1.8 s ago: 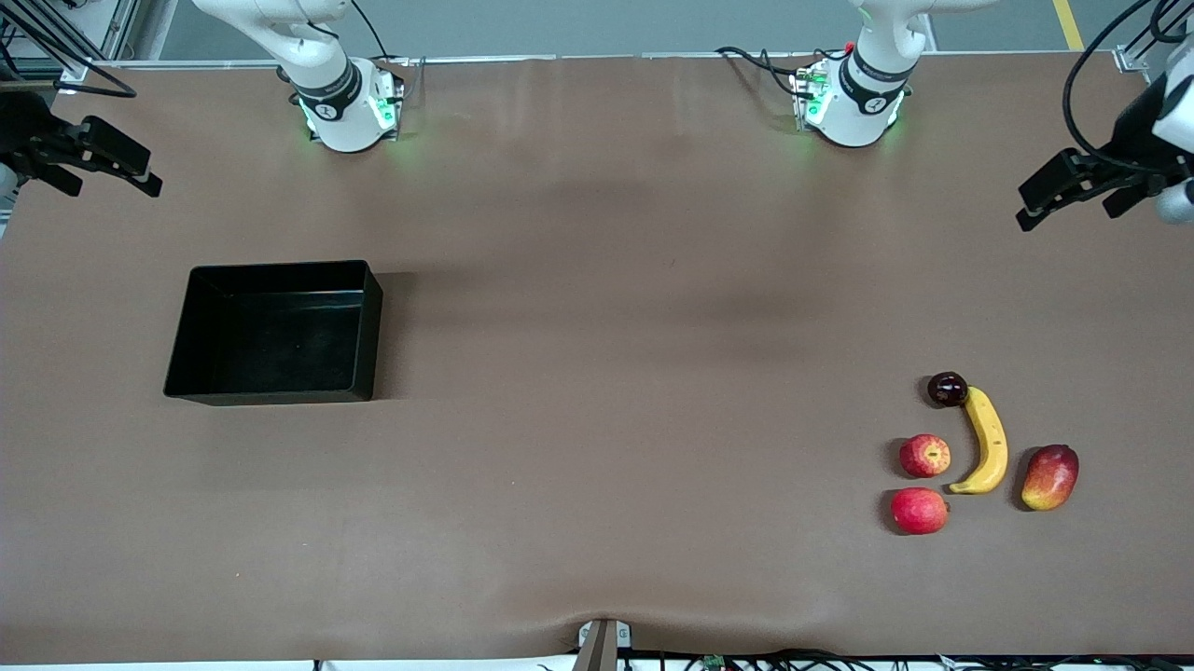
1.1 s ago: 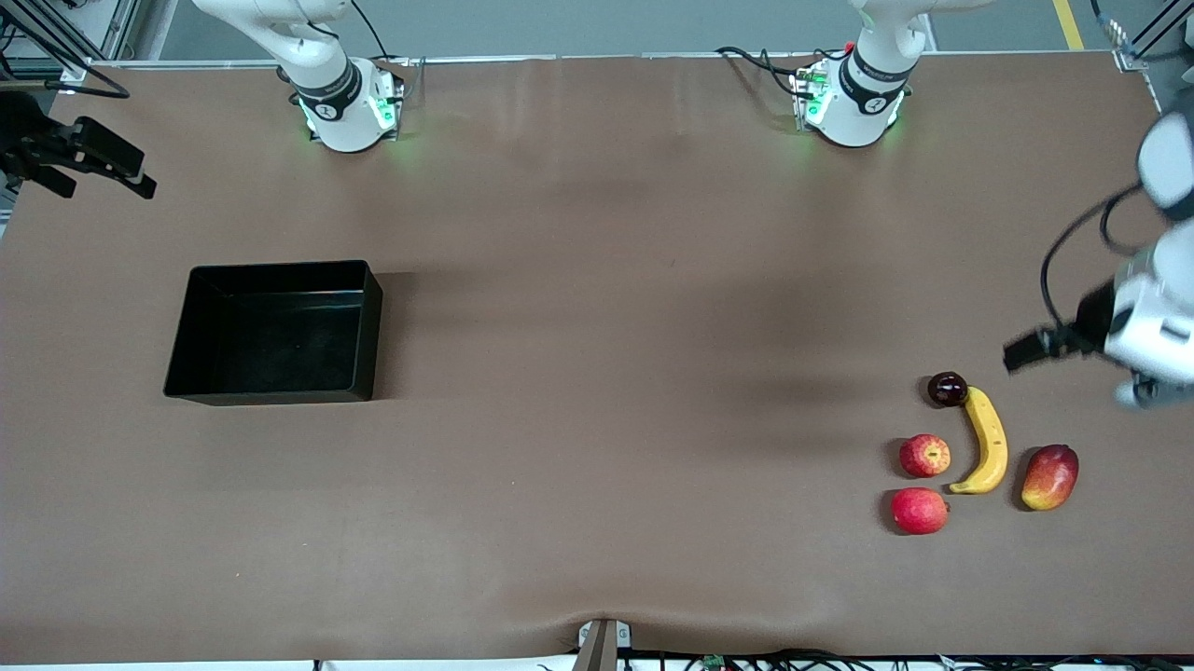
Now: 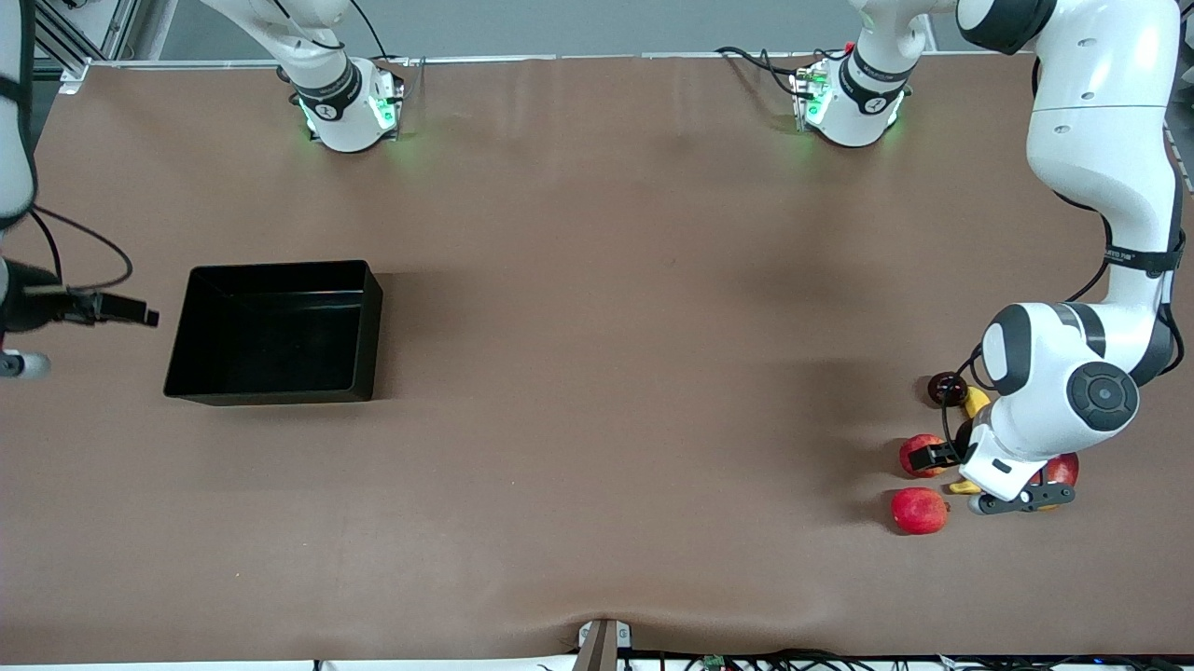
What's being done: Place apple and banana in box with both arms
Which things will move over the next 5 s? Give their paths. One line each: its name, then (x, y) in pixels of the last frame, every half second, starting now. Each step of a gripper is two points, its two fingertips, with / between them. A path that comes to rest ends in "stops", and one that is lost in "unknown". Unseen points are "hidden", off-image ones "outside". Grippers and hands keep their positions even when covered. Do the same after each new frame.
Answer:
black box: (274, 332) (274, 332) (274, 332) (271, 327) (290, 325) (373, 336) (459, 344) (543, 352) (628, 360) (640, 362) (640, 362)
red-yellow apple: (925, 455) (925, 455) (925, 455) (940, 440) (920, 427) (903, 420) hidden hidden hidden hidden hidden
robot's left gripper: (917, 466)/(970, 457) (904, 460)/(954, 453) (905, 458)/(939, 454) (919, 438)/(958, 435) (899, 422)/(939, 418) (884, 419)/(924, 416) (841, 401)/(881, 394) (757, 379)/(797, 372) (703, 373)/(741, 369) (651, 366)/(685, 364) (655, 355)/(689, 353)
robot's right gripper: (95, 316)/(153, 317) (112, 349)/(163, 345) (155, 334)/(188, 331) (181, 327)/(183, 327) (196, 326)/(199, 326) (274, 328)/(277, 328) (389, 337)/(392, 337) (509, 340)/(512, 341) (538, 350)/(561, 352) (436, 360)/(492, 367) (289, 362)/(349, 374)

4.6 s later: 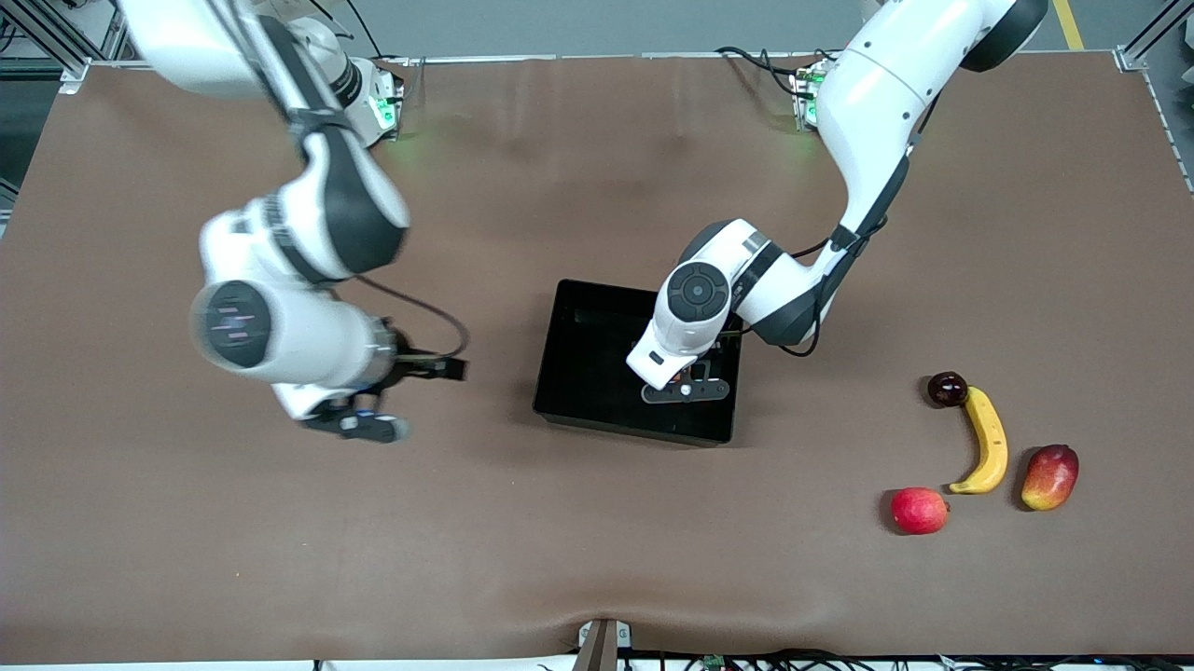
yellow banana: (985, 444) (985, 444) (985, 444) (985, 444) (985, 444) (985, 444) (986, 444) (997, 447) (994, 439) (883, 416) (741, 385)
robot's left gripper: (653, 362)/(686, 360) (650, 356)/(693, 353) (716, 380)/(773, 370) (892, 408)/(953, 404) (962, 435)/(1019, 435) (966, 446)/(1014, 446) (973, 444)/(1006, 443) (994, 450)/(1014, 450) (999, 442)/(1022, 444) (886, 422)/(909, 425) (741, 385)/(762, 388)
robot's right gripper: (397, 363)/(455, 372) (239, 337)/(300, 351) (108, 213)/(183, 230) (41, 223)/(113, 228) (21, 181)/(96, 180) (66, 191)/(142, 184) (55, 191)/(131, 186) stops

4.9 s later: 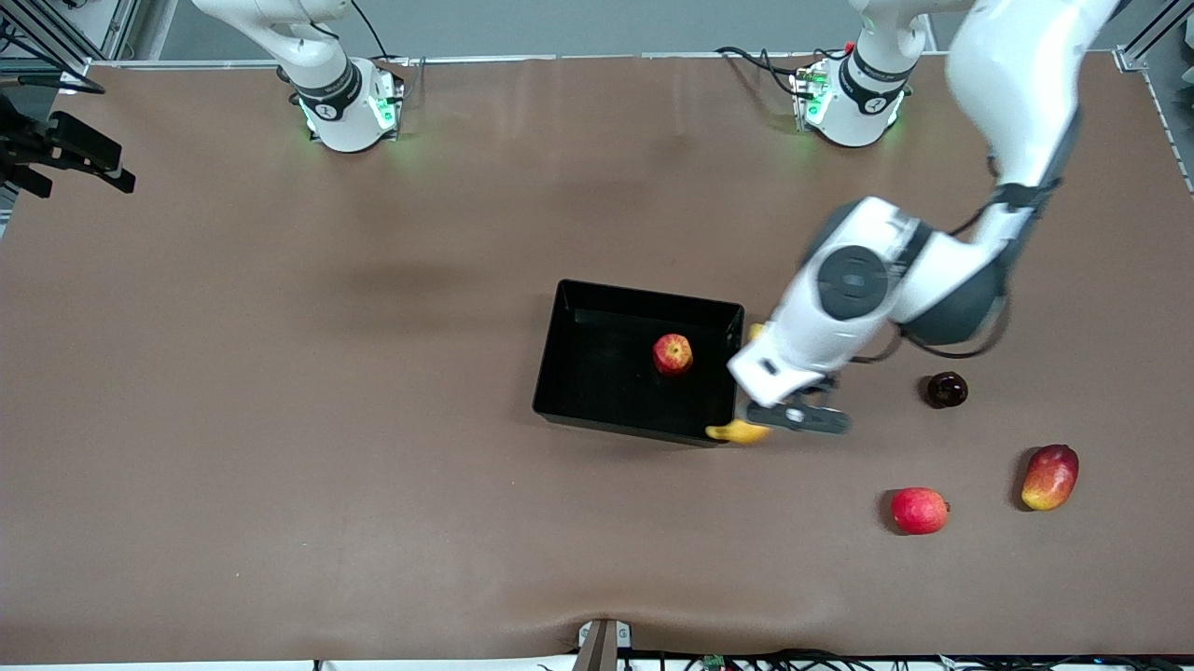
yellow banana: (756, 388) (655, 369) (616, 365) stops
robot's left gripper: (761, 390)/(783, 393) (654, 373)/(674, 374) (616, 368)/(634, 369) (617, 367)/(636, 368) (639, 392)/(695, 388) (837, 391)/(910, 377) (950, 345)/(1035, 332) (985, 281)/(1073, 272) (988, 239)/(1071, 229) (974, 220)/(1056, 212) (976, 212)/(1053, 205)

